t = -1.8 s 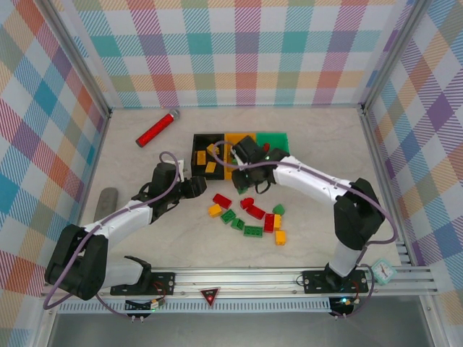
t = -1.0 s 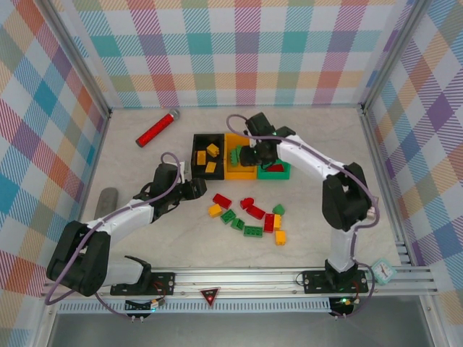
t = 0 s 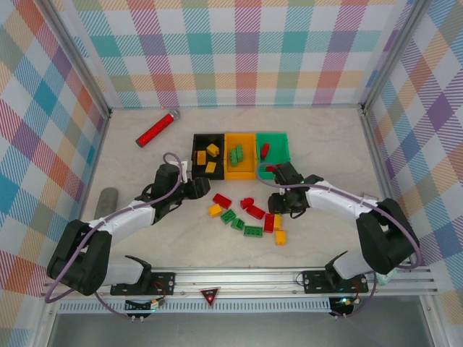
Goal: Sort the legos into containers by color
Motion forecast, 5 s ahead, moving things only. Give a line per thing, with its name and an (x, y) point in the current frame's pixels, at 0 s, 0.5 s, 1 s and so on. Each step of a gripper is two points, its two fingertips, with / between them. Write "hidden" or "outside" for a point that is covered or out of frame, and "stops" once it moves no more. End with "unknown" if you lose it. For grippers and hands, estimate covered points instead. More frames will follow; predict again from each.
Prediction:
small rounded green lego: hidden (280, 212) (261, 188) (242, 164) (242, 165) (245, 166) (245, 166) (245, 166) (245, 166) hidden hidden
small red lego: (247, 202) (247, 202) (247, 202) (247, 202) (247, 202) (247, 202) (247, 202) hidden (248, 202) (252, 189) (258, 172)
robot's left gripper: (197, 184)/(208, 183) (197, 184)/(208, 183) (197, 184)/(208, 183) (197, 185)/(209, 183) (197, 186)/(208, 184) (200, 186)/(212, 185) (224, 195)/(235, 199) (243, 196)/(251, 203) (242, 204)/(248, 210) (243, 202)/(247, 205) (253, 176)/(257, 179)
robot's right gripper: (273, 209)/(285, 208) (275, 212)/(284, 211) (267, 197)/(275, 196) (240, 162)/(248, 162) (238, 165)/(249, 163) (256, 186)/(268, 183) (263, 187)/(275, 184) (263, 183)/(275, 182) (265, 182)/(277, 180) (266, 182)/(278, 181) (280, 179)/(293, 180)

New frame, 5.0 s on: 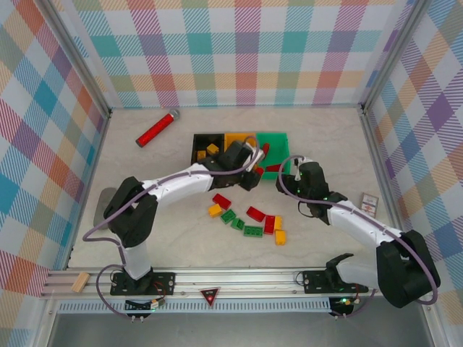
small red lego: (258, 172) (273, 149) (275, 153) (275, 156) (275, 156) (275, 156) (275, 156) (275, 156) (275, 156) hidden hidden
robot's left gripper: (253, 177)/(257, 180) (267, 153)/(274, 156) (247, 166)/(259, 170) (225, 186)/(237, 190) (205, 185)/(217, 187) (190, 190)/(203, 191) (190, 192)/(202, 193) (191, 192)/(203, 193) (194, 193)/(206, 195) (197, 193)/(209, 195) (198, 194)/(210, 195)
robot's right gripper: (280, 179)/(292, 180) (284, 180)/(295, 183) (282, 180)/(293, 183) (278, 182)/(289, 183) (273, 184)/(284, 184) (250, 200)/(261, 196) (249, 222)/(261, 215) (252, 217)/(265, 209) (250, 217)/(258, 212) (258, 187)/(268, 186) (254, 184)/(263, 183)

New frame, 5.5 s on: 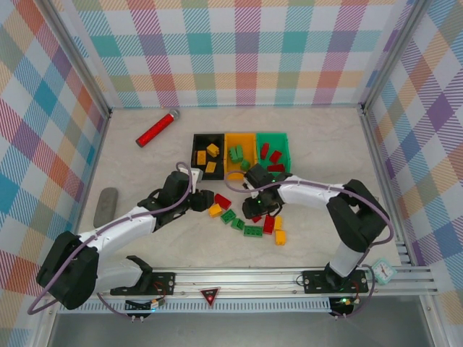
long red lego brick: (254, 213) (257, 214) (264, 181) (274, 154) (276, 150) stops
robot's left gripper: (199, 194)/(211, 195) (199, 194)/(211, 195) (200, 195)/(212, 197) (201, 197)/(212, 199) (201, 197)/(213, 199) (204, 198)/(215, 199) (209, 198)/(221, 200) (215, 195)/(231, 201) (213, 198)/(228, 205) (215, 198)/(228, 204) (242, 172)/(256, 177)
robot's right gripper: (248, 214)/(258, 211) (249, 213)/(254, 210) (254, 176)/(259, 175) (271, 142)/(279, 142) (268, 170)/(278, 169) (273, 193)/(284, 192) (272, 189)/(282, 188) (270, 189)/(281, 188) (270, 190)/(281, 188) (270, 190)/(281, 188) (281, 182)/(294, 182)

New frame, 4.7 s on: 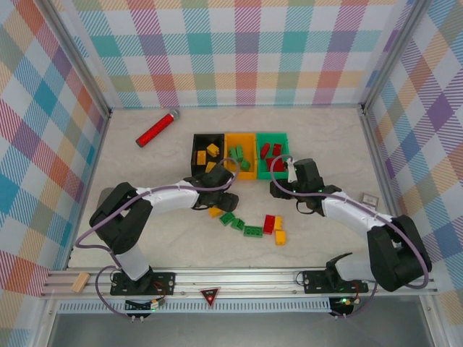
robot's left gripper: (219, 197)/(233, 203) (254, 160)/(268, 164) (263, 152)/(281, 157) (239, 162)/(259, 168) (211, 187)/(230, 192) (207, 193)/(226, 199) (209, 193)/(228, 199) stops
robot's right gripper: (272, 187)/(284, 185) (284, 183)/(297, 183) (284, 183)/(297, 183) (282, 184)/(295, 184) (264, 192)/(275, 192) (254, 211)/(265, 209) (261, 224)/(274, 224) (262, 221)/(276, 220) (259, 223)/(273, 219) (259, 223)/(274, 220) (259, 222)/(269, 220)

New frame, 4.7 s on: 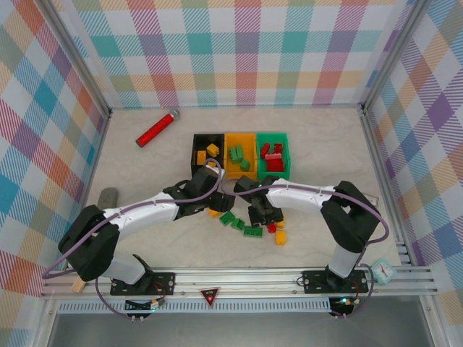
long red lego brick: (271, 224) (266, 218) (261, 213) (267, 174) (271, 149) hidden (266, 156) stops
narrow yellow lego brick: (280, 221) (280, 220) (281, 220) (281, 220) (281, 220) (281, 220) (281, 220) (280, 220) (273, 220) (264, 221) (263, 223)
robot's left gripper: (211, 193)/(230, 199) (211, 193)/(230, 199) (211, 193)/(230, 199) (211, 194)/(230, 200) (211, 193)/(229, 199) (211, 193)/(229, 199) (210, 193)/(229, 199) (210, 193)/(228, 199) (207, 191)/(225, 196) (195, 188)/(214, 190) (186, 190)/(205, 188)
robot's right gripper: (259, 223)/(273, 219) (260, 221)/(266, 220) (256, 207)/(261, 206) (263, 164)/(268, 163) (262, 147)/(269, 146) (265, 162)/(276, 162) (274, 204)/(285, 204) (275, 217)/(285, 218) (276, 219)/(286, 218) (261, 220)/(274, 219) (254, 222)/(268, 220)

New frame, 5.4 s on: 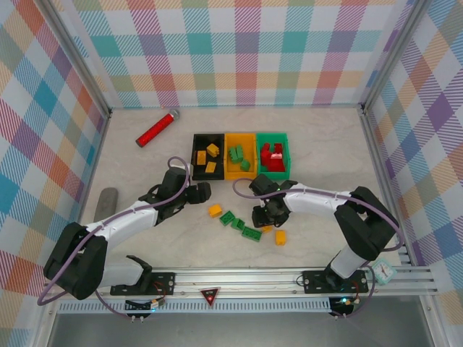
narrow yellow lego brick: (265, 226) (256, 213) (221, 174) (205, 160) (201, 166) stops
yellow lego brick: (280, 237) (280, 237) (280, 237) (280, 237) (280, 237) (279, 236) (276, 233) hidden hidden (209, 159) (211, 159)
robot's left gripper: (188, 190)/(206, 188) (183, 190)/(201, 187) (177, 193)/(194, 187) (179, 195)/(194, 188) (180, 194)/(195, 187) (184, 193)/(198, 186) stops
robot's right gripper: (258, 224)/(268, 222) (250, 211)/(256, 210) (214, 168)/(220, 167) (205, 157)/(216, 154) (229, 194)/(241, 190) (274, 234)/(288, 232) (273, 235)/(280, 235) (237, 197)/(244, 195) (209, 168)/(216, 166) (207, 159)/(219, 156) (225, 182)/(237, 178)

